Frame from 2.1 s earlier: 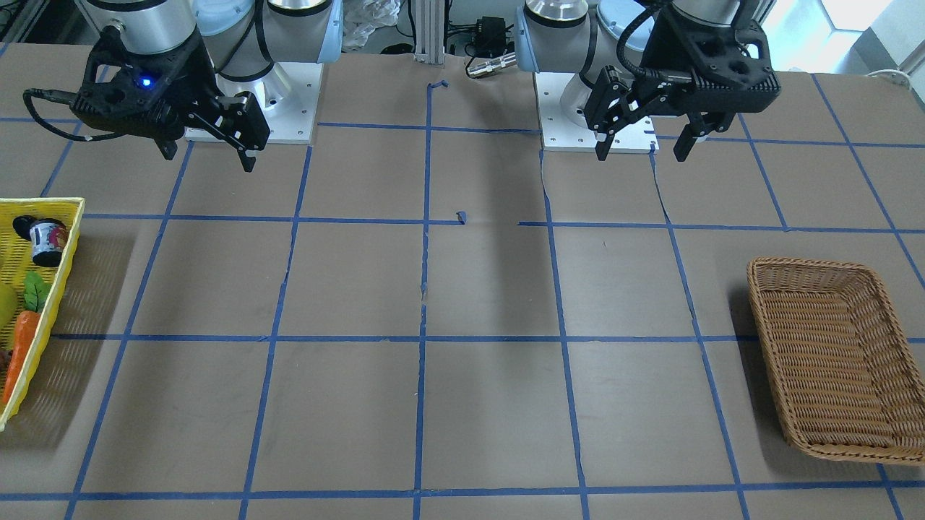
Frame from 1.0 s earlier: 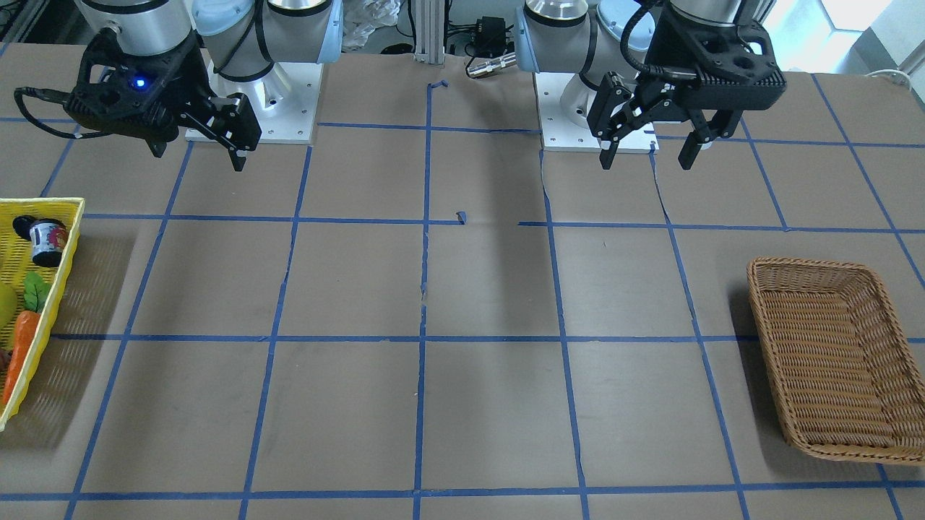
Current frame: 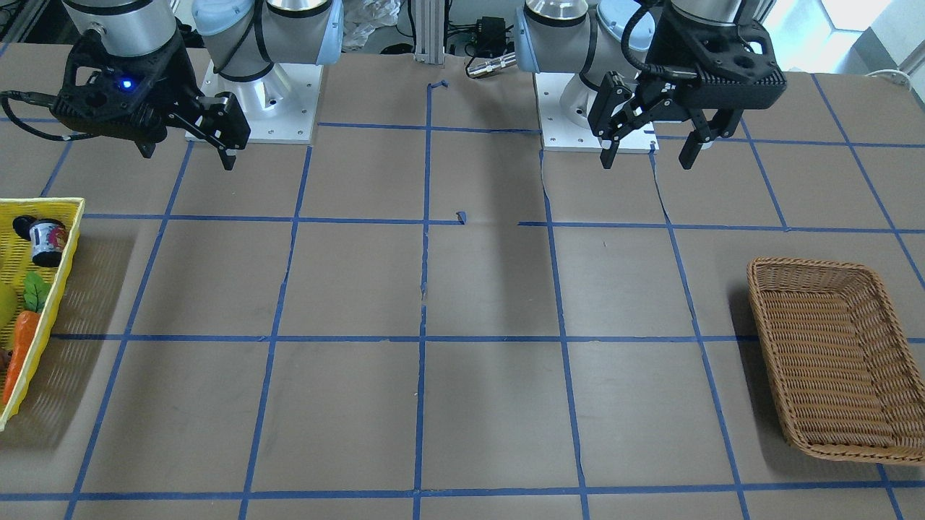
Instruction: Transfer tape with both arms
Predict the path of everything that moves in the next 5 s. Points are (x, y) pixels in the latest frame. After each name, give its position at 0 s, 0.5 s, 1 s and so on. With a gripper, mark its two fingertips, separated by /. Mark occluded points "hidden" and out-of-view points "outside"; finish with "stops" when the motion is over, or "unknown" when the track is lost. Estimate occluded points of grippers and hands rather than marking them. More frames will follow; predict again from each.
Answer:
robot's right gripper: (229, 165)/(155, 154) (228, 164)/(154, 151) (172, 168)/(88, 160) (40, 170)/outside outside outside (0, 305)/outside (5, 315)/outside outside outside (15, 303)/outside

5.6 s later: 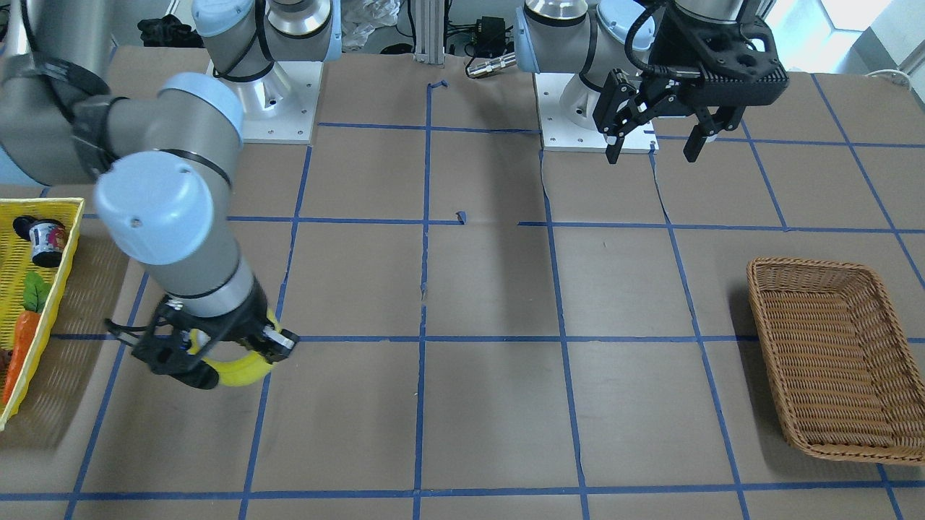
yellow tape roll: (237, 354) (307, 359) (378, 363) (416, 361) (421, 354) (421, 354) (421, 354) (421, 354) (421, 354) (433, 359) (452, 367)
robot's left gripper: (685, 158)/(614, 160) (685, 158)/(614, 159) (686, 161)/(615, 162) (680, 174)/(610, 176) (675, 179)/(605, 180) (629, 218)/(564, 218) (526, 278)/(467, 278) (493, 319)/(439, 321) (478, 337)/(427, 342) (465, 346)/(439, 350) (482, 357)/(470, 358)
robot's right gripper: (267, 356)/(254, 349) (398, 372)/(387, 364) (441, 373)/(431, 366) (449, 369)/(437, 361) (432, 375)/(387, 346) (320, 310)/(261, 286) (252, 202)/(181, 190) (252, 165)/(178, 161) stops

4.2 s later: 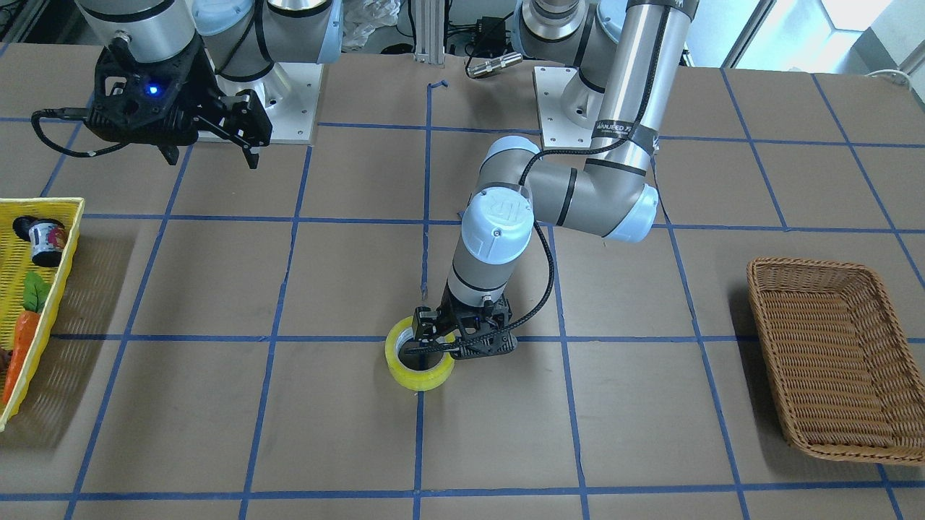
yellow tape roll: (421, 354) (440, 362) (494, 367) (619, 366) (709, 364) (797, 363) (841, 363) (826, 364) stops
robot's left gripper: (474, 339)/(428, 345) (463, 350)/(451, 351) (516, 366)/(503, 367) (654, 362)/(641, 362) (778, 354)/(765, 354) (875, 351)/(863, 349) (875, 369)/(863, 367) (862, 366)/(826, 358) (847, 344)/(789, 327) (744, 313)/(676, 288) (655, 235)/(584, 224)

